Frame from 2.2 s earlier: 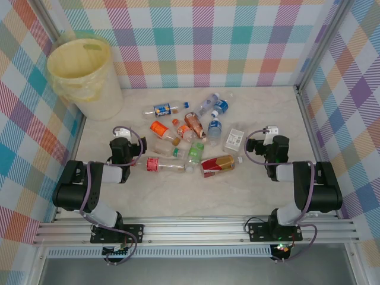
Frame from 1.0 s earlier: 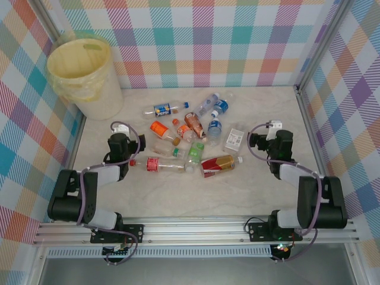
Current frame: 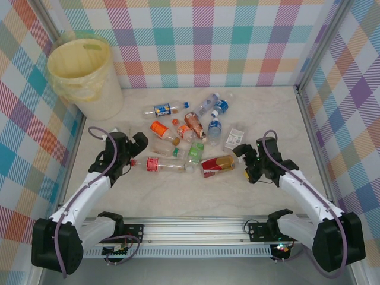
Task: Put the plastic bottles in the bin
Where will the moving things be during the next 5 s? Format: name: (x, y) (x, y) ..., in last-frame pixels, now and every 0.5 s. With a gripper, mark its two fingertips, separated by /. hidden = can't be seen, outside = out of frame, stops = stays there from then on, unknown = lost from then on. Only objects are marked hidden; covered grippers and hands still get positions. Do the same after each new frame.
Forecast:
red and gold label bottle: (220, 165) (220, 165) (220, 165) (222, 166) (220, 162) (213, 143) (202, 126) (192, 122) (187, 119) (158, 98) (102, 59)
robot's left gripper: (124, 146)/(139, 133) (129, 149)/(143, 136) (135, 151)/(150, 139) (145, 147)/(161, 138) (151, 148)/(168, 140) (164, 138)/(180, 135) (178, 130)/(193, 135) (186, 127)/(195, 132) (181, 122)/(191, 127) (149, 116)/(163, 115) (97, 78)/(112, 70)
robot's right gripper: (236, 151)/(245, 170) (225, 149)/(233, 169) (223, 153)/(230, 171) (224, 158)/(230, 172) (226, 155)/(233, 166) (215, 128)/(224, 136) (199, 108)/(207, 114) (187, 108)/(195, 112) (183, 104)/(196, 111) (205, 103)/(221, 108) (210, 113)/(227, 117)

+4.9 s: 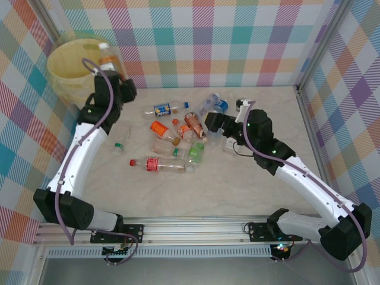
red and gold label bottle: (113, 67) (80, 44) (77, 42) (84, 48) hidden hidden hidden hidden hidden hidden hidden
bin with yellow liner: (85, 77) (85, 77) (87, 78) (90, 78) (93, 79) stops
robot's left gripper: (106, 85)/(122, 78) (75, 59)/(88, 49) (75, 57)/(87, 48) (89, 60)/(100, 52) (98, 64)/(108, 53) (101, 65)/(114, 49) (100, 54)/(114, 38) (140, 103)/(155, 91) (127, 111)/(145, 100) (129, 118)/(147, 106) (140, 124)/(156, 113)
robot's right gripper: (209, 112)/(226, 116) (211, 116)/(228, 120) (211, 117)/(229, 122) (207, 116)/(226, 121) (208, 117)/(227, 122) (212, 118)/(232, 124) (226, 138)/(245, 146) (225, 143)/(244, 150) (223, 140)/(241, 147) (226, 142)/(242, 146) (230, 147)/(246, 149)

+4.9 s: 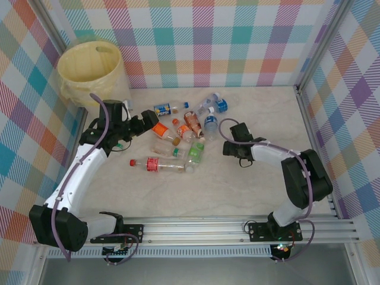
clear square bottle with white label: (236, 138) (227, 131) (197, 129) (187, 129) (182, 129) (173, 125) (153, 102) (125, 72) (96, 60) (78, 57) (87, 66)
robot's left gripper: (137, 124)/(153, 113) (163, 124)/(177, 114) (179, 121)/(191, 113) (168, 127)/(184, 118) (178, 124)/(186, 118) (174, 121)/(181, 115) (141, 98)/(148, 91) (116, 73)/(123, 64) (81, 59)/(89, 48) (65, 55)/(74, 46) (75, 56)/(84, 48)
robot's right gripper: (230, 147)/(246, 149) (218, 140)/(234, 140) (192, 140)/(206, 136) (181, 140)/(194, 136) (176, 142)/(188, 136) (176, 142)/(191, 134) (194, 126)/(214, 121) (209, 124)/(230, 122) (216, 127)/(237, 126) (216, 128)/(238, 127) (211, 131)/(233, 129)

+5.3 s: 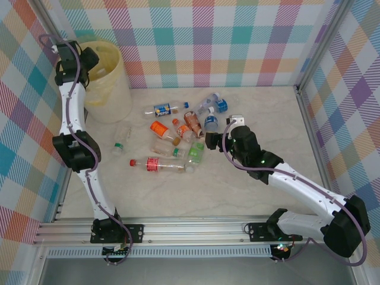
clear bottle with dark green band: (122, 138) (122, 138) (122, 138) (122, 138) (122, 138) (122, 138) (123, 136) (123, 135) (130, 130) (140, 116) (135, 93)
robot's left gripper: (73, 62)/(85, 50) (67, 62)/(79, 45) (75, 74)/(91, 55) (108, 116)/(130, 109) (108, 134)/(130, 132) (109, 135)/(129, 135) (115, 132)/(130, 133) (116, 132)/(128, 132) (122, 128)/(133, 127) (134, 117)/(146, 116) (131, 89)/(143, 86)
robot's right gripper: (211, 130)/(233, 129) (215, 129)/(236, 130) (217, 131)/(238, 133) (218, 130)/(239, 133) (218, 129)/(239, 133) (221, 129)/(241, 133) (223, 129)/(244, 133) (213, 134)/(234, 132) (197, 139)/(215, 131) (188, 139)/(204, 132) (188, 136)/(205, 130)

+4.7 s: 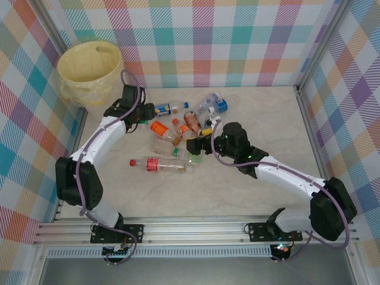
clear bottle with dark green band: (143, 109) (130, 83) (116, 58) (102, 50) (88, 55) hidden hidden hidden hidden hidden hidden
robot's left gripper: (136, 106)/(148, 104) (127, 82)/(140, 77) (105, 57)/(118, 49) (79, 53)/(92, 45) (69, 54)/(80, 47) (62, 62)/(74, 56) (49, 63)/(66, 52) (58, 70)/(76, 54) (99, 83)/(118, 68) (119, 119)/(137, 104) (118, 130)/(137, 116)
robot's right gripper: (187, 137)/(203, 130) (189, 135)/(206, 129) (192, 136)/(209, 131) (196, 136)/(213, 131) (198, 137)/(217, 133) (199, 137)/(217, 133) (197, 136)/(216, 132) (202, 133)/(222, 132) (207, 137)/(226, 142) (196, 148)/(215, 155) (188, 150)/(206, 155)

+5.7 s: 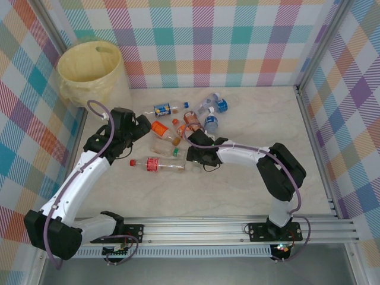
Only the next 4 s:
light green label bottle: (197, 154) (199, 152) (201, 149) (193, 140) (183, 138) (178, 139) (171, 140) (156, 128) (134, 105)
robot's left gripper: (121, 131)/(139, 117) (124, 132)/(142, 118) (140, 131)/(157, 119) (165, 128)/(180, 119) (173, 131)/(187, 122) (175, 128)/(183, 123) (165, 127)/(173, 121) (144, 117)/(153, 110) (119, 96)/(127, 87)
robot's right gripper: (192, 154)/(207, 157) (195, 157)/(208, 158) (197, 153)/(208, 152) (185, 141)/(195, 138) (175, 143)/(184, 138) (171, 144)/(179, 139) (173, 147)/(187, 136) (195, 138)/(214, 132) (205, 134)/(226, 133)

